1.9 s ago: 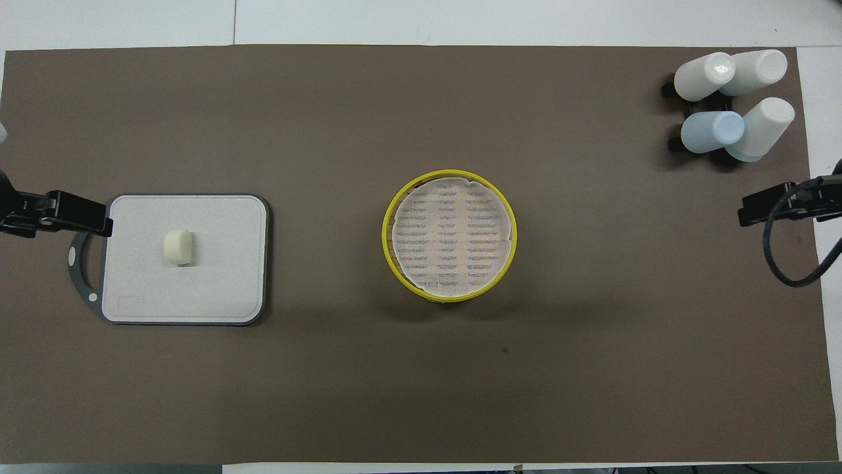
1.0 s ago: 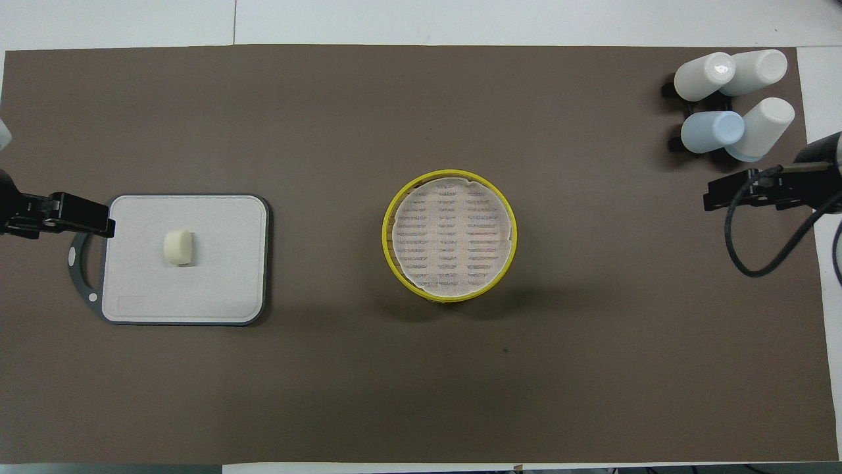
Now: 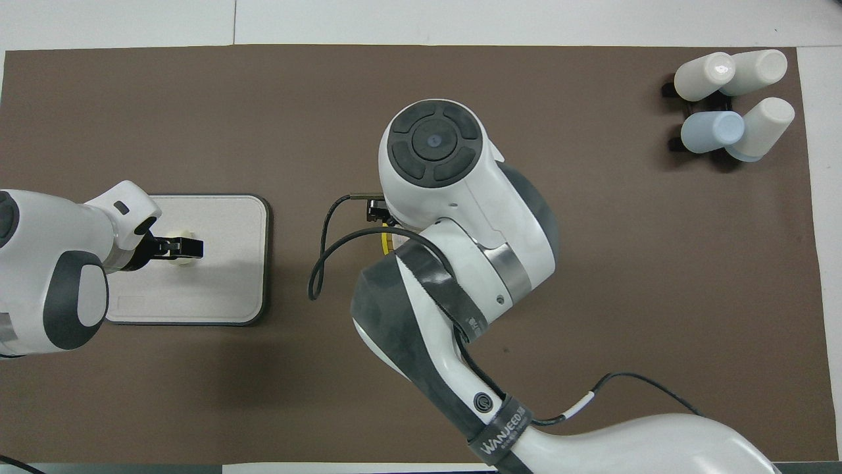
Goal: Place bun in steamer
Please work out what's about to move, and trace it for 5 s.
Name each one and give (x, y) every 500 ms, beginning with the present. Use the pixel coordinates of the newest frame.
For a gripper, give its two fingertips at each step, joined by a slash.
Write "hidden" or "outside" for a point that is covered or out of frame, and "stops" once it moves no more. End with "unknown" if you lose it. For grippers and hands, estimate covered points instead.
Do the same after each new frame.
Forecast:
small white bun: (179, 248) (179, 248) (179, 248) (181, 247) (180, 236) (186, 216) (263, 198) hidden hidden hidden (437, 237)
yellow-rimmed steamer lid: (450, 236) (450, 236) (450, 236) (450, 236) (451, 235) (476, 209) hidden (663, 138) (671, 140) (674, 143) (643, 148)
robot's left gripper: (196, 250)/(148, 252) (199, 248)/(153, 251) (204, 248)/(162, 251) (195, 248)/(175, 249) (189, 237)/(173, 238) (198, 215)/(182, 217) (260, 193)/(243, 198) (409, 210)/(392, 215) (445, 238)/(429, 241) (457, 235)/(419, 241) (436, 216)/(388, 229)
robot's right gripper: (450, 221)/(394, 218) (420, 223)/(368, 220) (413, 232)/(362, 230) (407, 240)/(362, 238) (388, 232)/(383, 231) (404, 208)/(400, 208) (504, 144)/(499, 144) (605, 123)/(600, 122) (616, 121)/(611, 120) (619, 124)/(614, 124) (601, 124)/(597, 123)

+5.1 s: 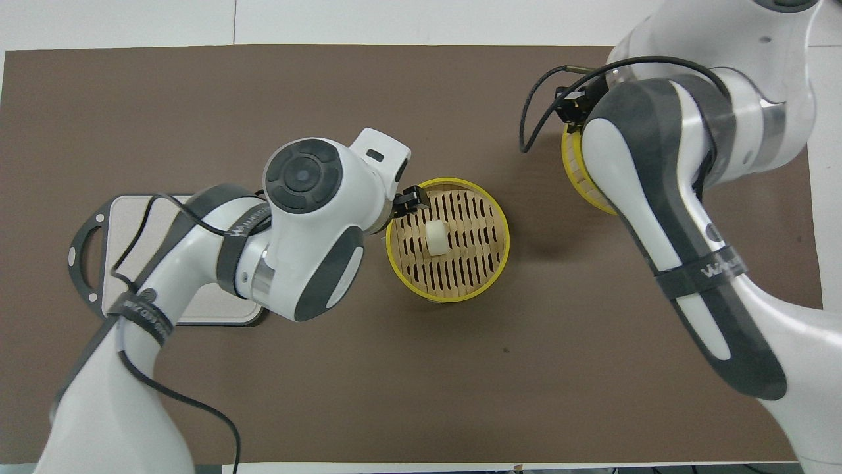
yellow-rimmed steamer lid: (633, 150) (503, 214) (466, 232) (453, 231) (453, 230) (455, 228) (452, 233) stops
robot's left gripper: (411, 206)/(361, 222) (273, 188)/(218, 206) (144, 201)/(86, 212) (132, 209)/(71, 218) (105, 213)/(36, 222) (98, 225)/(27, 230) (94, 222)/(23, 227) (92, 208)/(20, 213) stops
robot's right gripper: (574, 128)/(570, 128) (433, 196)/(428, 194) (388, 235)/(384, 235) (385, 235)/(380, 235) (386, 234)/(381, 234) (390, 229)/(385, 229) (387, 233)/(383, 233) (387, 236)/(383, 235) (397, 234)/(372, 234) (471, 192)/(413, 190) (664, 158)/(598, 162)

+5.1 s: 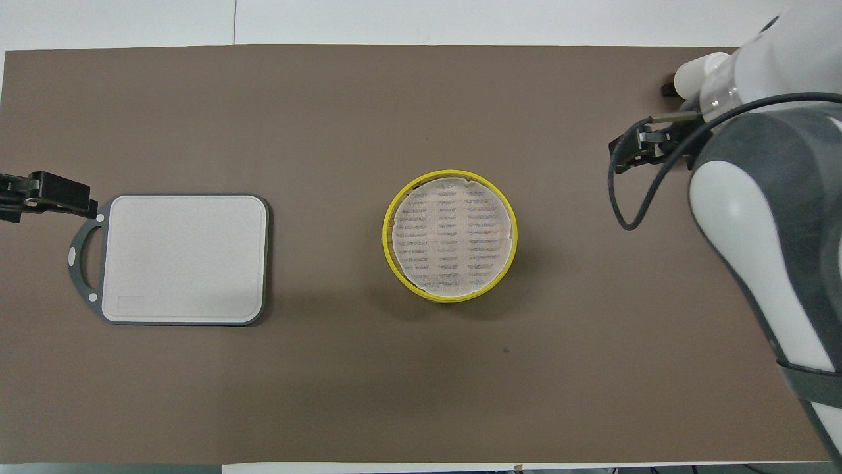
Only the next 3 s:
robot's right gripper: (684, 162)/(617, 166) (758, 202)/(690, 199) (792, 200)/(723, 197) (794, 203)/(726, 199) (805, 201)/(735, 201) (804, 207)/(734, 207) (803, 210)/(733, 211)

